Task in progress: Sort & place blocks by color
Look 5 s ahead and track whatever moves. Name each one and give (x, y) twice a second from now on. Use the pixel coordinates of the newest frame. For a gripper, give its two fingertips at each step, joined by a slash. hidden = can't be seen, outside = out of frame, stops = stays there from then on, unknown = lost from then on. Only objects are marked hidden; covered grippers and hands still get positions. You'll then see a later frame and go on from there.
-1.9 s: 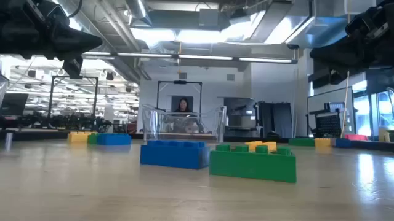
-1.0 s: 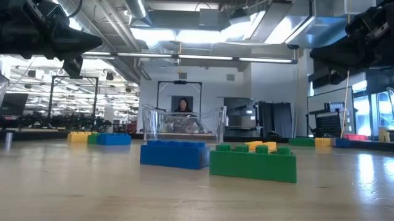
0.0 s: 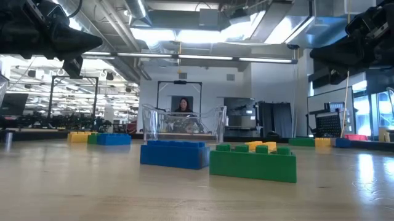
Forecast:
robot's right gripper: (309, 55)/(309, 56) (309, 55)/(309, 56) (309, 55)/(309, 56) outside (295, 13)/(298, 25) (303, 86)/(320, 87) (326, 120)/(347, 118) (329, 132)/(351, 131) (329, 136)/(351, 135) (327, 146)/(347, 144) (330, 145)/(342, 144)

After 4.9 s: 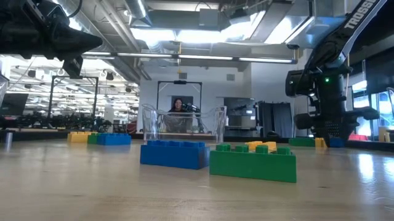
blue block: (336, 142) (329, 126) (267, 40) (266, 28) (265, 15) (263, 6) (253, 9) (221, 4) (210, 3) (192, 7) (164, 15)
robot's left gripper: (103, 43)/(103, 43) (103, 43)/(103, 43) (103, 43)/(103, 43) (103, 43)/(103, 43) (104, 15)/(104, 15) outside outside (199, 5)/outside (204, 2)/outside (204, 1)/outside (167, 14)/(168, 5)
robot's right gripper: (330, 146)/(342, 145) (322, 125)/(333, 126) (267, 38)/(268, 48) (273, 22)/(270, 35) (271, 15)/(267, 29) outside/(262, 14) (258, 4)/(255, 17) outside/(209, 11) outside/(204, 8) outside/(205, 12) (248, 27)/(249, 44)

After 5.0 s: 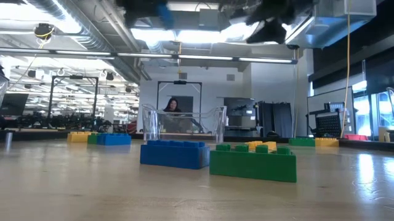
blue block: (164, 15) (10, 5) hidden hidden hidden hidden hidden hidden hidden hidden hidden
robot's left gripper: (167, 14)/(168, 5) (34, 4)/outside outside outside outside (79, 15)/outside (156, 12)/outside (164, 15)/outside (157, 34)/(162, 20) (100, 90)/(111, 88) (77, 132)/(87, 134)
robot's right gripper: (248, 27)/(249, 44) (264, 49)/(268, 61) (264, 51)/(267, 61) (264, 51)/(267, 61) (264, 51)/(267, 61) (263, 49)/(266, 60) (249, 17)/(250, 38) (244, 2)/(244, 26) stops

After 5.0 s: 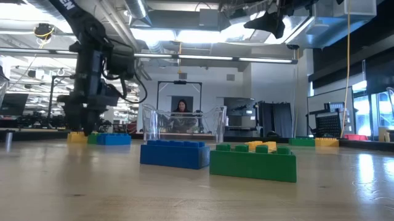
yellow block: (81, 137) (88, 129) (103, 105) (145, 28) (165, 2) (169, 3) (176, 26) (185, 69) (188, 100) (191, 131) (192, 138)
robot's left gripper: (77, 132)/(87, 134) (68, 141)/(77, 144) (99, 110)/(104, 110) (148, 23)/(151, 16) (174, 7)/outside (174, 6)/outside (176, 30)/(180, 23) (188, 86)/(194, 83) (190, 124)/(197, 122) (184, 128)/(194, 125) (188, 94)/(197, 88)

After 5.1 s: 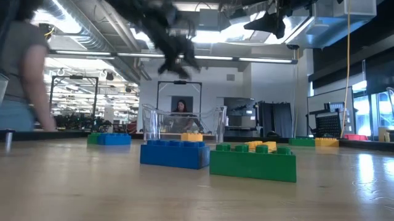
green block: (302, 142) (302, 142) (302, 142) (302, 142) (302, 142) (302, 142) (302, 142) (301, 142) (290, 143) (282, 143) (281, 142)
robot's left gripper: (191, 76)/(199, 70) (180, 4)/outside outside stops
robot's right gripper: (242, 6)/(244, 28) (241, 4)/(244, 27) (241, 3)/(243, 26) (241, 3)/(243, 26) (243, 24)/(252, 43) (280, 106)/(298, 106) (300, 130)/(301, 131) (300, 136)/(300, 136) (282, 138)/(282, 138) (262, 113)/(262, 113) (282, 100)/(272, 102)

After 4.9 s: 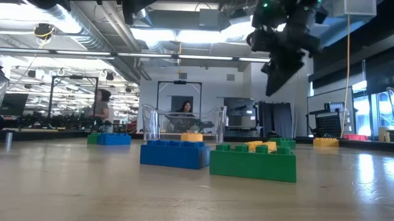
green block: (281, 143) (279, 137) (277, 131) (262, 99) (269, 36) (308, 6) hidden hidden hidden hidden hidden
robot's right gripper: (273, 93)/(269, 96) (298, 136)/(275, 135) (291, 148)/(280, 146) (251, 97)/(250, 99) (250, 37)/(248, 48) outside outside outside outside outside/(270, 20) (281, 81)/(301, 81)

